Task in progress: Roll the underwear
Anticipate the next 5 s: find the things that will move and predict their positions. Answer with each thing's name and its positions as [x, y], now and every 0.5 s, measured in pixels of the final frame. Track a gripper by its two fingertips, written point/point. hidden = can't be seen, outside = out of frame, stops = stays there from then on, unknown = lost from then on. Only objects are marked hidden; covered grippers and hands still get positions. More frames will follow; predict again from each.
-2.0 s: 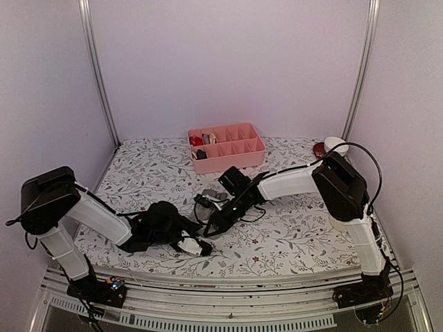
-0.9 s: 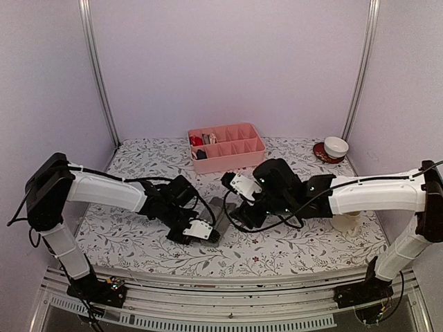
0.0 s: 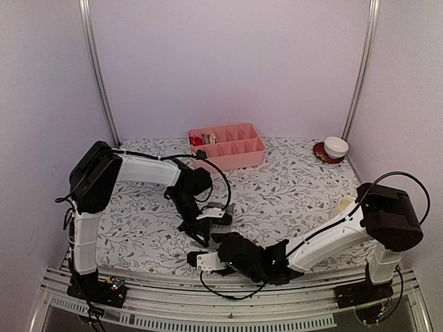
grey underwear: [220, 223] [219, 223] [217, 224] [214, 225] [211, 225] [210, 225] [210, 225] [212, 225] stops
robot's left gripper: [207, 245]/[207, 246] [208, 246]/[207, 246] [207, 241]/[202, 250] [194, 207]/[187, 232] [181, 220]/[174, 250] [199, 231]/[192, 253] [205, 232]/[202, 244] [205, 239]/[205, 241] [206, 240]/[206, 242] [205, 240]/[205, 241] [203, 240]/[202, 241]
robot's right gripper: [212, 253]/[213, 234] [212, 249]/[212, 239] [211, 246]/[211, 244] [209, 247]/[210, 245] [213, 242]/[214, 241] [214, 241]/[214, 240] [214, 241]/[214, 240] [217, 243]/[219, 237] [225, 226]/[231, 211] [219, 239]/[223, 217] [215, 253]/[216, 235]

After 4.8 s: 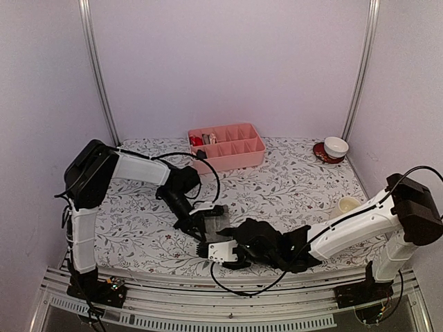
grey underwear: [217, 223] [214, 223] [212, 223] [208, 224] [202, 226] [200, 227] [198, 227] [199, 228] [201, 227] [207, 223] [208, 223]
robot's left gripper: [204, 240]/[204, 241] [201, 241]/[201, 242] [201, 242]/[200, 243] [198, 232]/[192, 246] [187, 212]/[183, 238] [177, 221]/[173, 250] [185, 229]/[180, 255] [194, 225]/[190, 242] [192, 232]/[192, 235] stops
robot's right gripper: [216, 252]/[217, 233] [215, 247]/[217, 231] [214, 241]/[214, 237] [208, 240]/[208, 238] [206, 242]/[206, 241] [205, 239]/[205, 238] [206, 237]/[206, 237] [206, 237]/[206, 237] [206, 237]/[206, 236] [218, 242]/[223, 232] [228, 221]/[237, 201]

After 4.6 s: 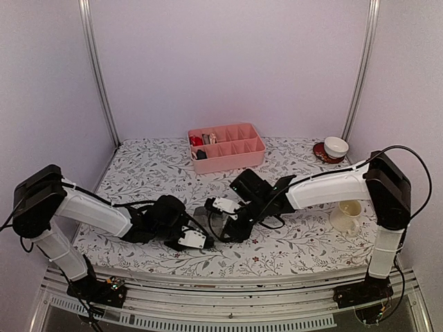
grey underwear: [208, 223] [208, 223] [207, 224] [205, 225] [201, 226] [197, 228] [194, 229] [193, 227] [192, 227] [193, 227] [197, 227]
robot's left gripper: [195, 233]/[195, 235] [195, 234]/[195, 235] [197, 233]/[196, 234] [196, 238]/[195, 239] [194, 239]/[192, 243] [190, 222]/[182, 242] [172, 209]/[169, 238] [173, 215]/[170, 241] [185, 224]/[181, 241] [186, 229]/[186, 229] [187, 232]/[187, 233]
robot's right gripper: [221, 239]/[227, 227] [226, 227]/[235, 203] [213, 250]/[217, 225] [207, 241]/[209, 221] [206, 237]/[206, 234] [205, 240]/[206, 237] [201, 241]/[202, 238] [199, 236]/[200, 234] [200, 235]/[201, 233] [200, 235]/[201, 233] [201, 234]/[210, 224]

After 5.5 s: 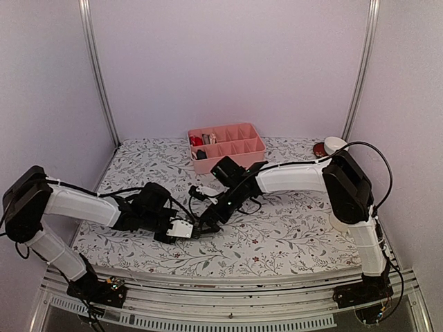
grey underwear: [200, 227] [201, 226] [201, 228] [201, 228] [201, 226] [209, 186] [216, 151] [219, 135] [214, 132] [213, 143] [221, 160]
pink divided organizer box: [226, 147] [226, 147] [226, 147] [226, 147] [226, 147] [226, 147] [226, 147] [226, 147] [226, 147] [226, 147] [228, 160]
robot's left gripper: [186, 230]/[186, 231] [187, 228]/[186, 229] [186, 230]/[186, 231] [187, 229]/[187, 230] [187, 221]/[185, 231] [159, 176]/[166, 205] [154, 177]/[165, 202] [150, 175]/[164, 198] stops
robot's right gripper: [200, 231]/[211, 217] [196, 220]/[208, 206] [196, 229]/[205, 217] [198, 228]/[200, 225] [200, 226]/[200, 225] [209, 189]/[210, 188] [231, 126]/[232, 125] [221, 138]/[222, 138] [216, 134]/[218, 134] [215, 147]/[216, 147] [226, 161]/[228, 161]

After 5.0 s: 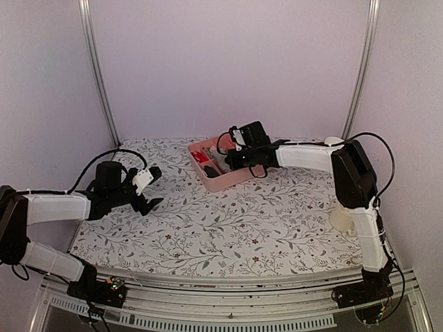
grey underwear: [221, 160] [224, 163] [224, 166] [225, 168] [227, 170] [229, 172] [229, 172] [229, 172] [229, 172] hidden [229, 172]
robot's right gripper: [226, 161]/[228, 161] [227, 163]/[228, 163] [228, 168]/[229, 168] [230, 171]/[232, 171] [230, 174]/[232, 174] [228, 176]/[233, 174] [228, 174]/[231, 172] [224, 163]/[230, 160] [225, 167]/[229, 165] [225, 173]/[229, 171] [220, 141]/[227, 139]

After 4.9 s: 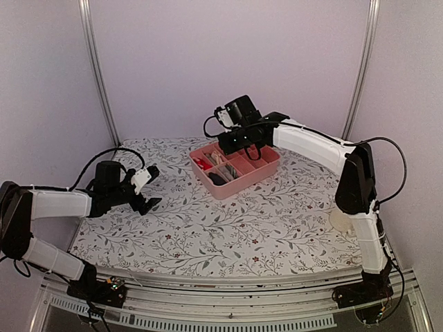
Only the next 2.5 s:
robot's left gripper: [146, 178]/[160, 199] [146, 178]/[160, 199] [146, 178]/[160, 199] [146, 178]/[160, 199] [134, 169]/[152, 187] [108, 178]/[130, 192]
robot's right gripper: [220, 146]/[227, 144] [224, 170]/[229, 168] [227, 177]/[232, 174] [226, 154]/[250, 142] [268, 204]/[293, 192] [284, 182]/[311, 176]

